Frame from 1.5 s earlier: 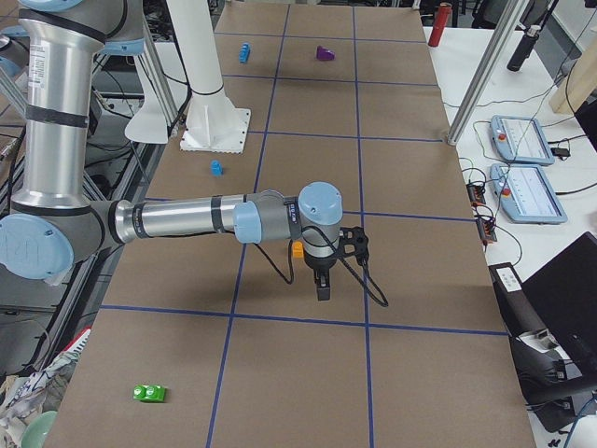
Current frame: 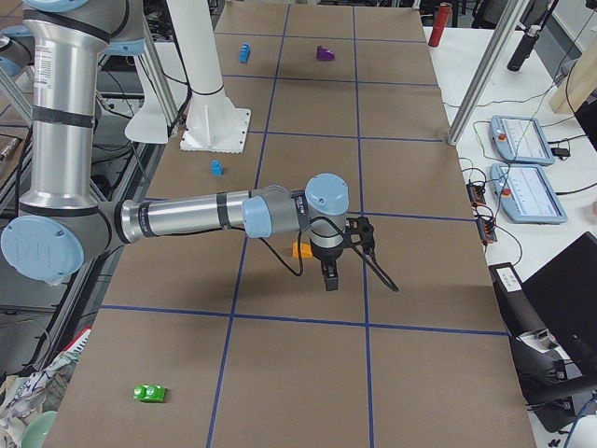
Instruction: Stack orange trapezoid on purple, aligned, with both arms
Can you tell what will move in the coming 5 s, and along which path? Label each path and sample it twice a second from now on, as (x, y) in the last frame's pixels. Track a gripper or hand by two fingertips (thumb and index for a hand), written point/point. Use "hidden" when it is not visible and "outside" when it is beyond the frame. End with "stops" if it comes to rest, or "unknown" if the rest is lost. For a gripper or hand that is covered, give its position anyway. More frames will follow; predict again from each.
purple trapezoid block: (325, 54) (325, 54) (325, 54) (324, 54) (324, 54) (323, 61) (321, 71) (320, 81) (318, 111) (316, 130) (316, 132)
robot's left gripper: (337, 3)/(332, 11) (332, 26)/(328, 33) (325, 46)/(324, 54) (322, 51)/(321, 60) (320, 56)/(319, 60) (320, 56)/(319, 59) (321, 61)/(319, 63) (316, 81)/(315, 84) (312, 113)/(311, 118) (311, 131)/(310, 136) (311, 132)/(310, 137)

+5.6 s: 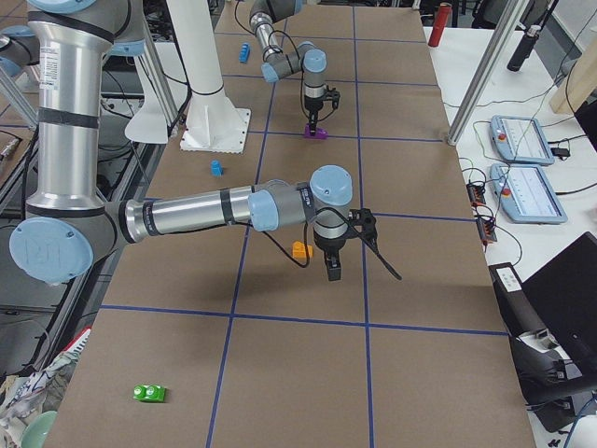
orange trapezoid block: (302, 250) (302, 250) (302, 250) (302, 250) (302, 250) (302, 250) (302, 250) (302, 250) (307, 241) (313, 230) (318, 213)
robot's left gripper: (310, 133)/(309, 138) (309, 131)/(308, 139) (311, 114)/(309, 127) (314, 71)/(308, 84) (325, 35)/(316, 44) (331, 15)/(320, 23) (331, 11)/(320, 19) (331, 11)/(320, 19) (331, 12)/(320, 19) (330, 12)/(319, 19) outside/(325, 6)
robot's right gripper: (327, 248)/(332, 277) (327, 248)/(332, 277) (326, 241)/(331, 270) (323, 222)/(324, 248) (319, 214)/(318, 238) (310, 225)/(310, 248) (301, 234)/(301, 257) (297, 238)/(298, 260) (298, 242)/(298, 258) (302, 240)/(303, 248) (315, 210)/(315, 218)

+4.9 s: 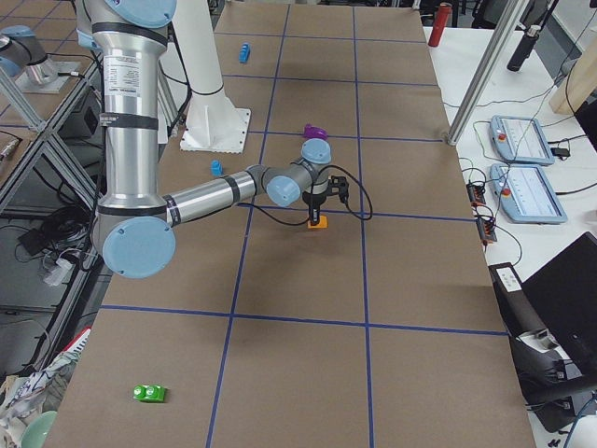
orange trapezoid block: (317, 221) (321, 173) (321, 136) (316, 122) (314, 123) stops
robot's right gripper: (313, 216)/(314, 224) (324, 168)/(324, 175) (317, 129)/(316, 136) (312, 118)/(311, 124) (309, 120)/(308, 125) (311, 120)/(309, 125) (311, 120)/(309, 125) (310, 120)/(309, 125) (310, 121)/(309, 126) stops

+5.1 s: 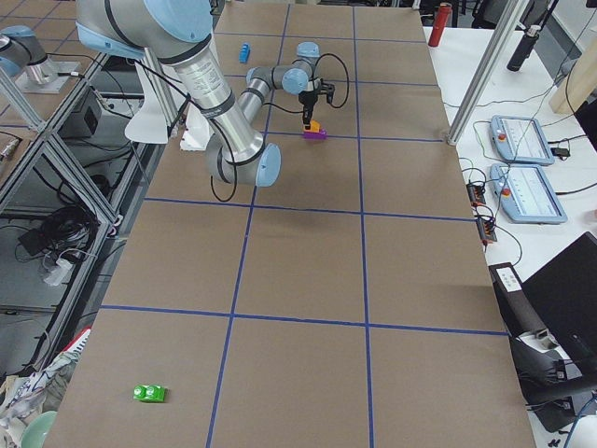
robot's right gripper: (308, 125)/(307, 130) (310, 121)/(307, 132) (317, 116)/(314, 129) (333, 112)/(330, 126) (342, 128)/(343, 144) (351, 184)/(359, 205) (334, 244)/(345, 272) (306, 279)/(311, 312) (309, 282)/(310, 315) (312, 282)/(314, 316) (314, 281)/(316, 315)

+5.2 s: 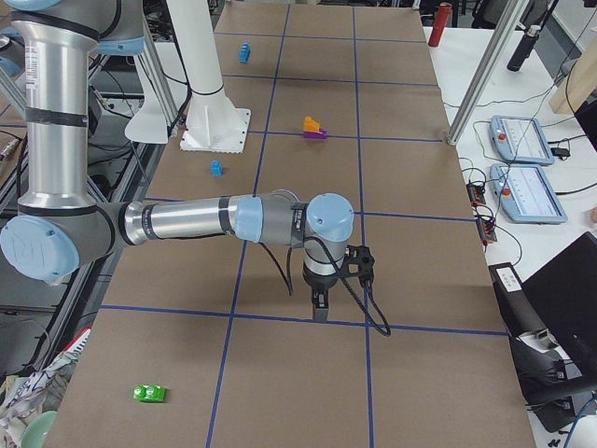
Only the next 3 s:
human hand: (594, 222)/(591, 217) (595, 221)/(592, 216) (594, 218)/(591, 214) (590, 214)/(586, 208) (587, 209)/(581, 202) stops

